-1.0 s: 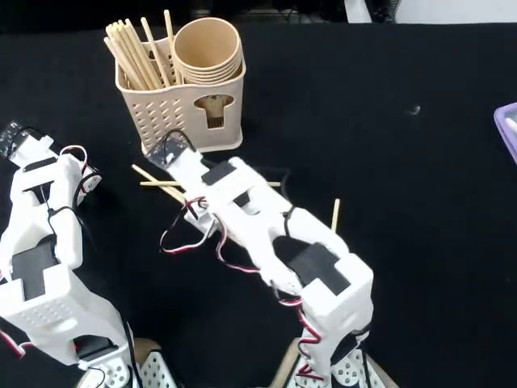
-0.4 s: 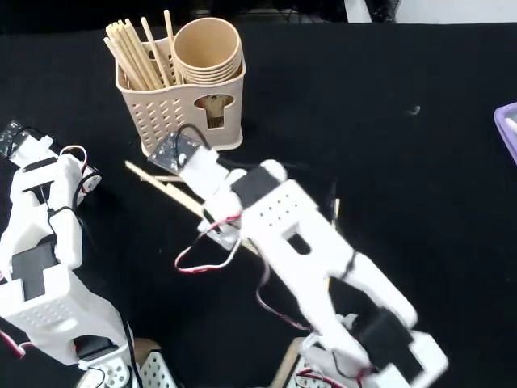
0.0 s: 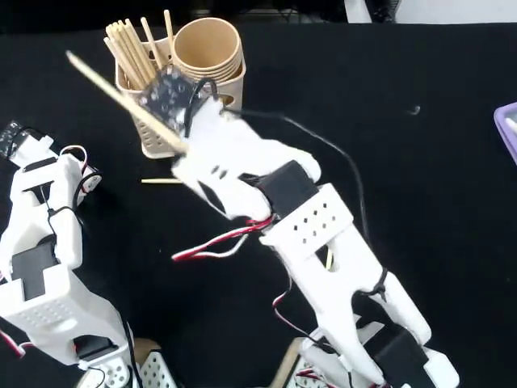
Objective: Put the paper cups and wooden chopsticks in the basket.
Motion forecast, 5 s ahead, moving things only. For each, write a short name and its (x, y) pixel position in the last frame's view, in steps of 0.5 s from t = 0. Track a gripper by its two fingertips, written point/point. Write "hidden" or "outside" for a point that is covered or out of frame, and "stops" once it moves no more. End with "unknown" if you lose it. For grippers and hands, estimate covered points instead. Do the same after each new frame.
wooden chopstick: (145, 116) (133, 49) (134, 62) (137, 95) stops
wooden chopstick: (211, 181) (211, 181) (211, 181) (211, 181) (211, 181) (211, 181) (212, 183) (210, 197) (208, 210) hidden hidden
right gripper: (168, 137)/(174, 132) (128, 43)/(134, 37) (135, 34)/(145, 29) (154, 47)/(168, 43) (271, 176)/(286, 171) (277, 189)/(292, 188) (273, 205)/(288, 199) (261, 220)/(272, 214) (249, 234)/(256, 229) (246, 242)/(251, 235) (247, 244)/(254, 237)

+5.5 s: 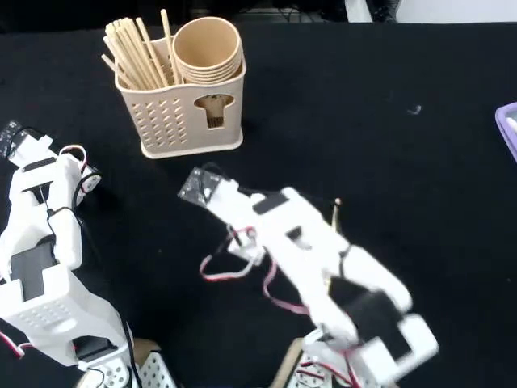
wooden chopstick: hidden (272, 249) (221, 95) (143, 39) (138, 57) (138, 92) stops
left gripper: (74, 202)/(68, 207) (74, 202)/(68, 207) (74, 202)/(68, 207) (74, 202)/(68, 207) (74, 202)/(68, 207) (79, 206)/(72, 210) (83, 200)/(75, 204) (99, 173)/(91, 175) (116, 197)/(107, 198) (124, 260)/(116, 260) (124, 260)/(116, 260)
right gripper: (249, 247)/(256, 238) (258, 246)/(263, 241) (218, 102)/(226, 98) (133, 28)/(145, 24) (129, 1)/(143, 0) (184, 39)/(196, 35) (284, 143)/(291, 138) (313, 207)/(321, 204) (315, 236)/(322, 234) (325, 264)/(332, 262) (325, 264)/(332, 262)

